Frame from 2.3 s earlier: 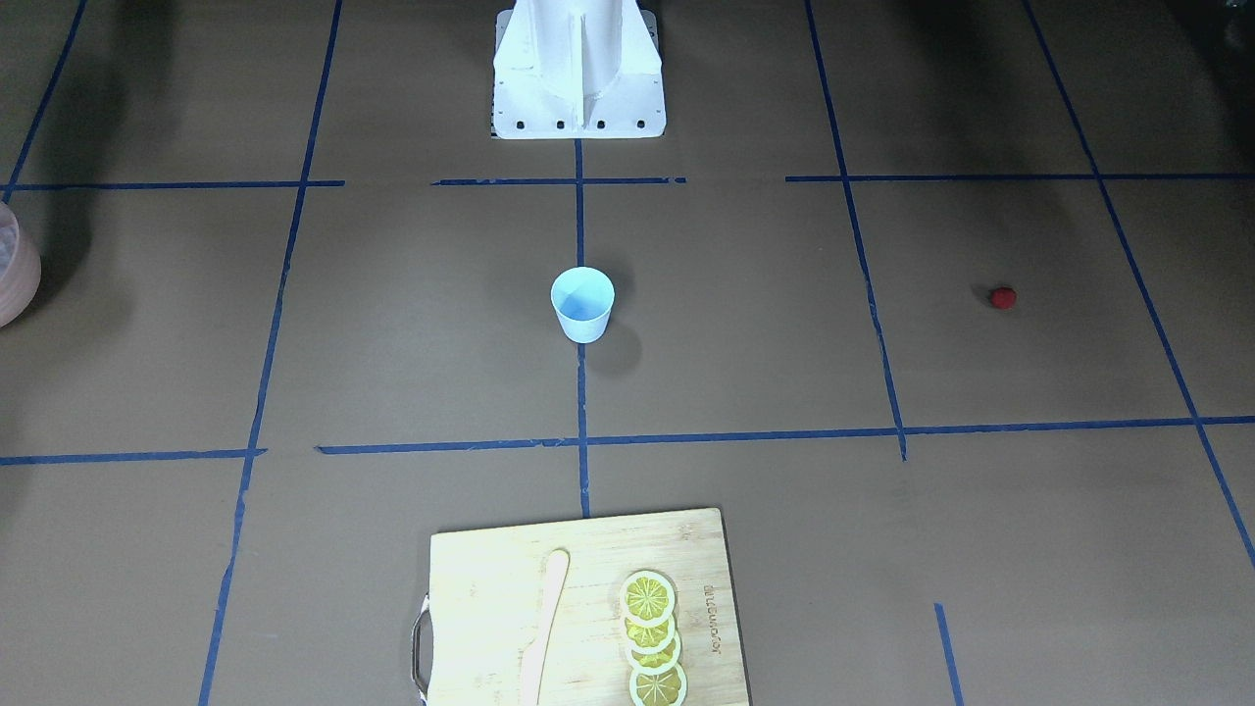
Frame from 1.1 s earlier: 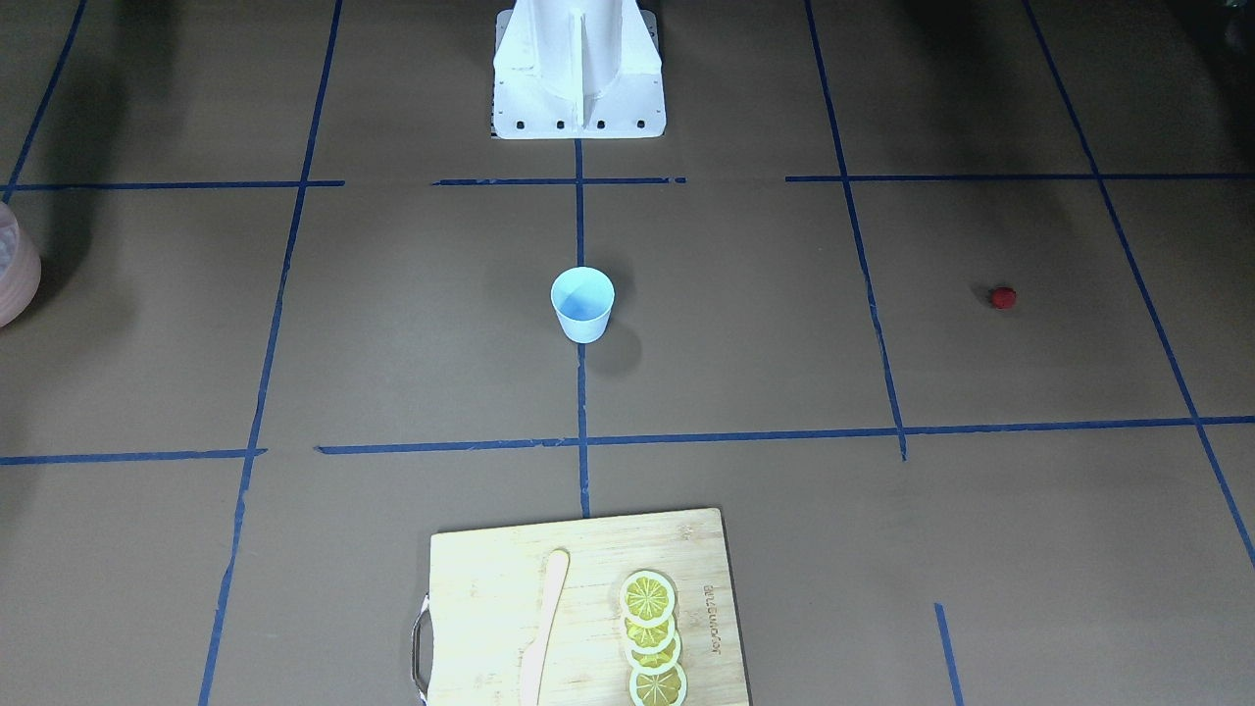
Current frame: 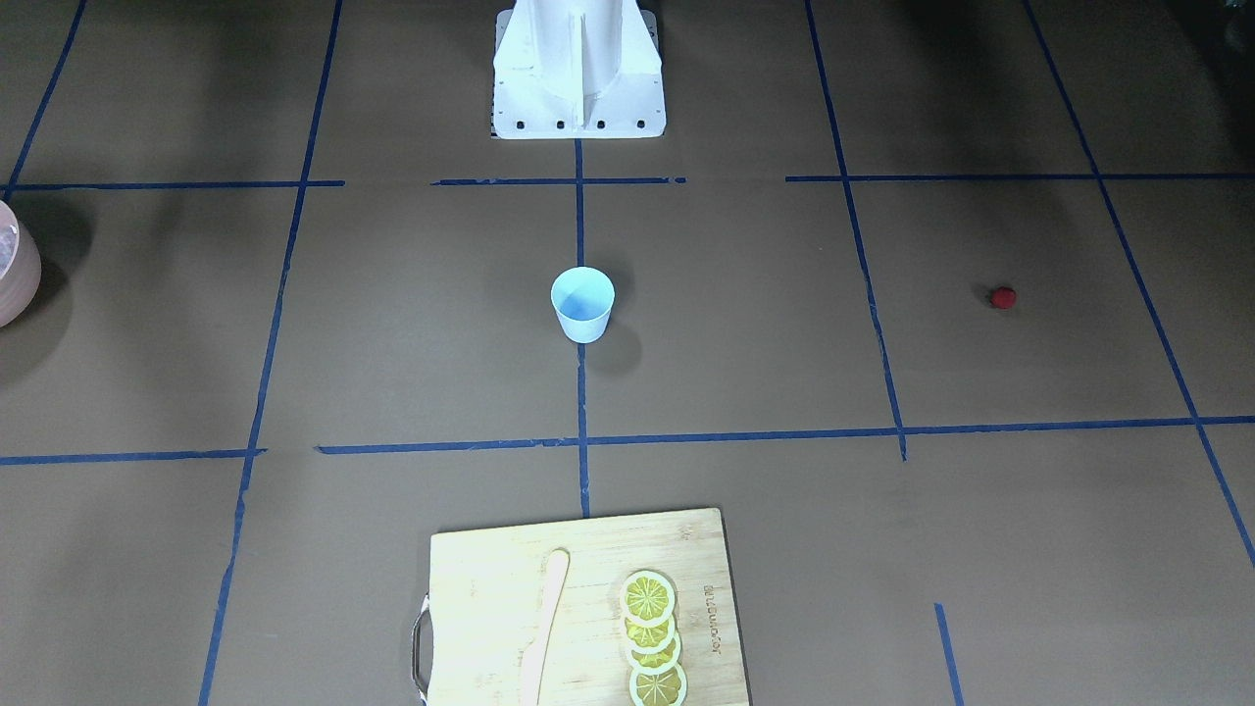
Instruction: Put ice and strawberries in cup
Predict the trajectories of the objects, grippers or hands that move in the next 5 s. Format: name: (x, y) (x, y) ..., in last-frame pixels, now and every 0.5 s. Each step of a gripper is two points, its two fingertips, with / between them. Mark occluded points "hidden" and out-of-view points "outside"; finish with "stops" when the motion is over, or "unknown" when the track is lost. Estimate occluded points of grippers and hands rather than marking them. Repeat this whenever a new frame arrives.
clear ice cube: hidden hidden hidden (480, 271) (532, 279) hidden hidden hidden hidden hidden hidden
robot's right gripper: outside (62, 269)/(33, 277) (309, 273)/(283, 279) (488, 261)/(466, 265) (560, 277)/(540, 281) (593, 286)/(574, 290) (596, 283)/(577, 287) (610, 275)/(563, 284) (595, 289)/(518, 302) (428, 285)/(339, 301) (192, 244)/(90, 267)

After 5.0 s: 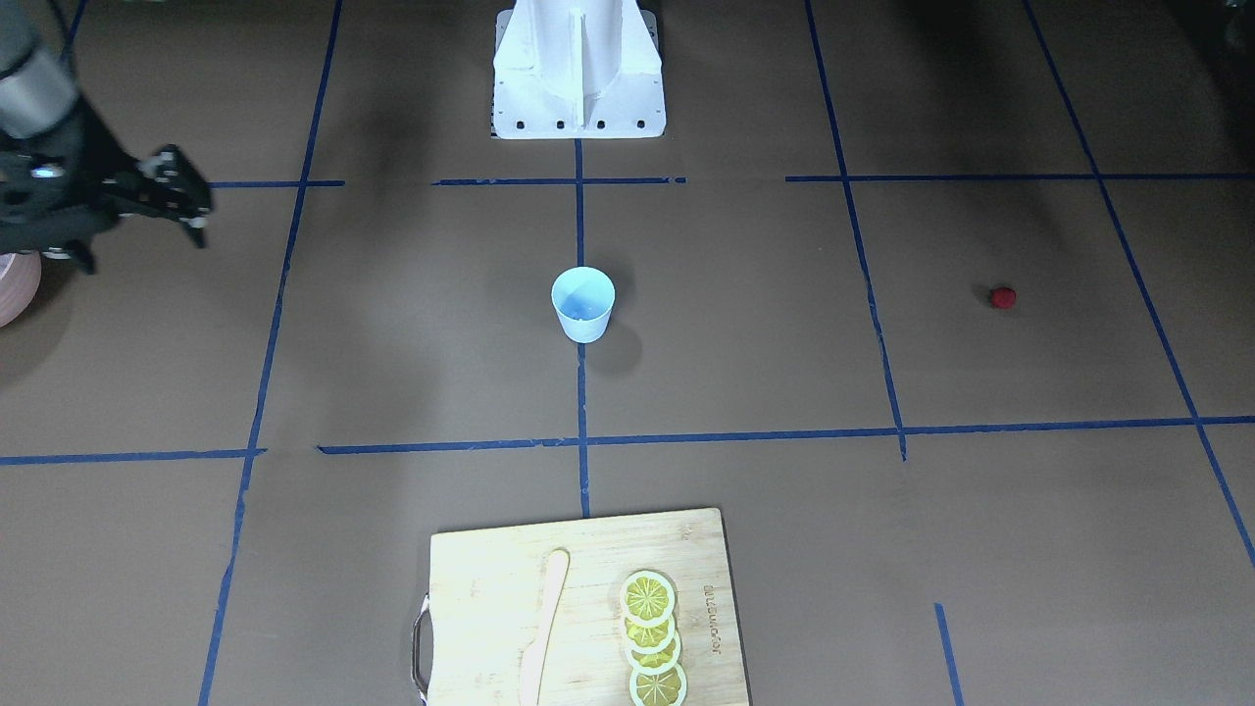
robot's right gripper: (211, 245)/(110, 268) (21, 204)/outside outside outside outside outside outside outside outside stops

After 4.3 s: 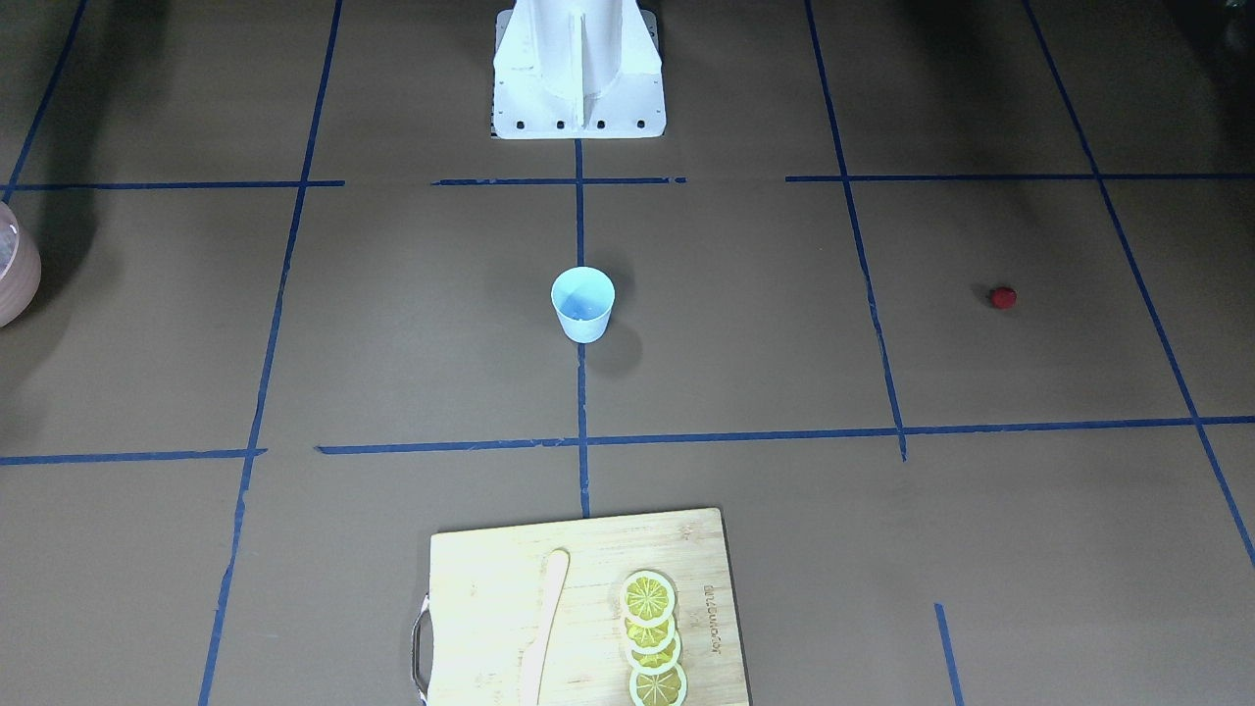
clear ice cube: hidden hidden hidden hidden hidden hidden hidden hidden (225, 243) (444, 235) (514, 257)
robot's right gripper: outside outside outside outside outside outside outside outside (247, 230)/(225, 237) (471, 224)/(451, 229) (574, 245)/(556, 248)

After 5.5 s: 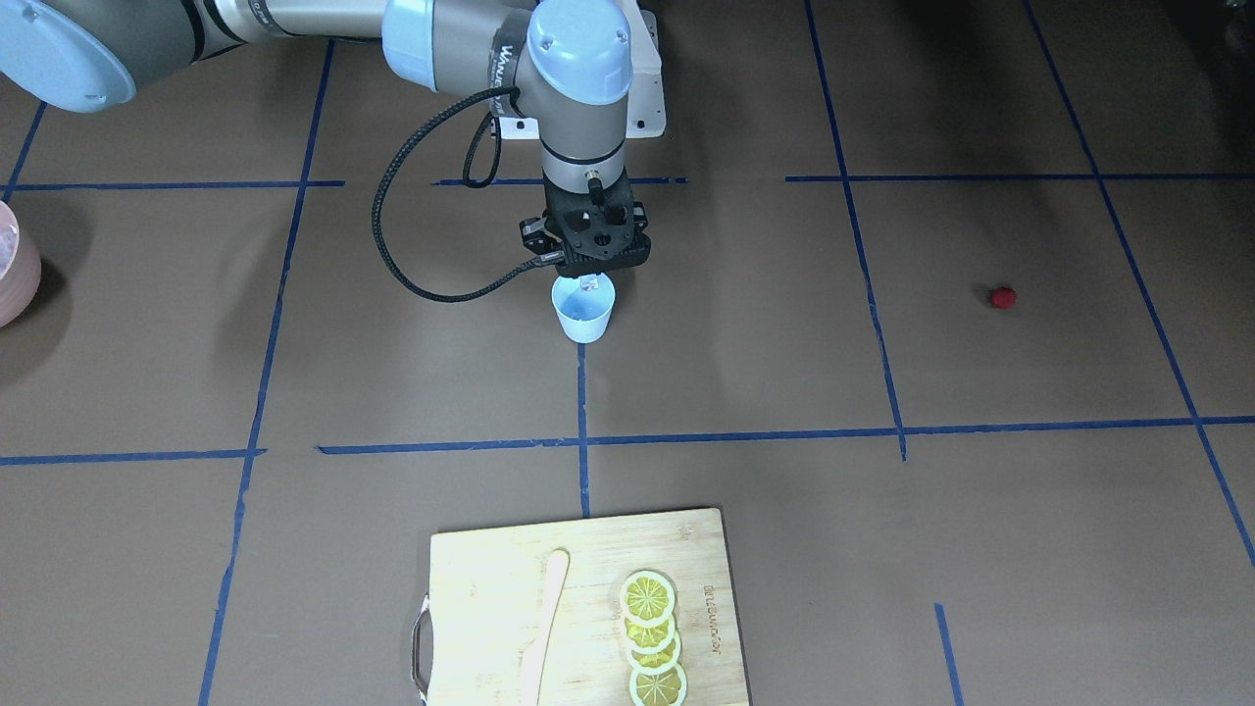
clear ice cube: (586, 278) (586, 282) (585, 292) (582, 310) stops
robot's right gripper: (595, 273)/(578, 276) (594, 278)/(577, 281) (595, 277)/(571, 281) (608, 272)/(561, 280) (585, 270)/(529, 278) (422, 244)/(332, 256) (214, 237)/(111, 256) (52, 228)/outside outside outside outside

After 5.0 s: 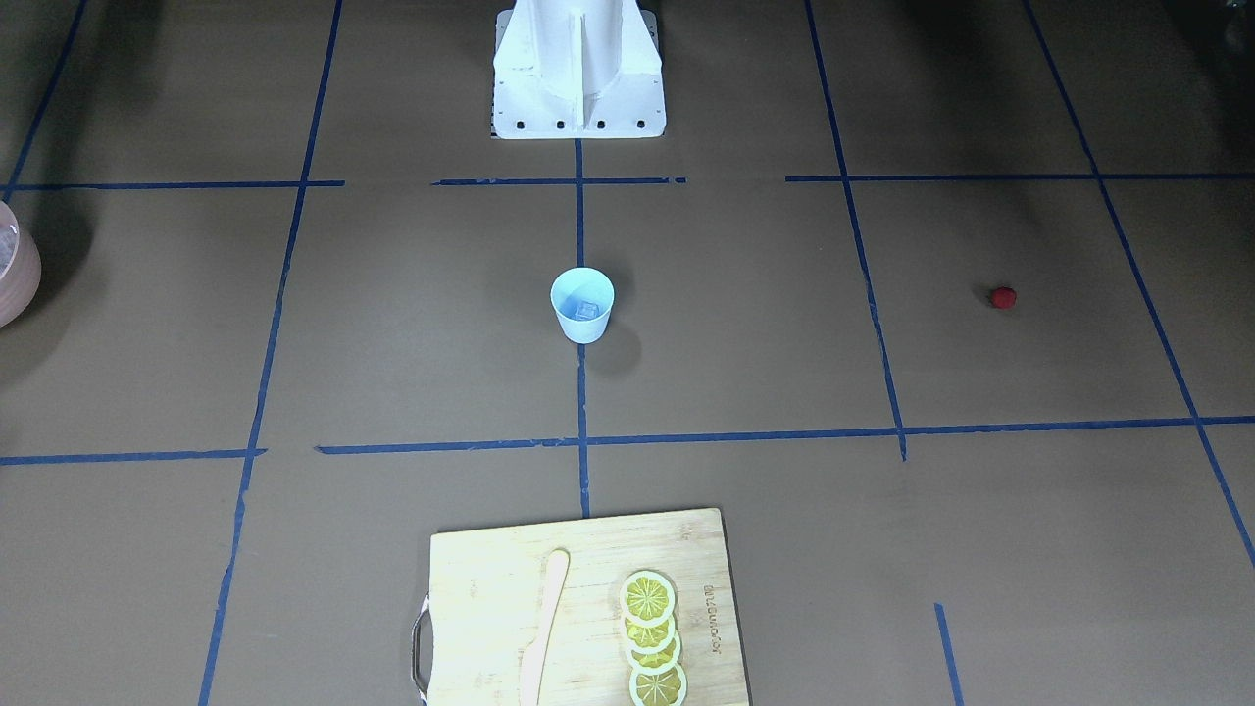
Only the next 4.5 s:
robot's right gripper: outside outside outside outside outside outside outside outside outside (187, 290)/(160, 299)

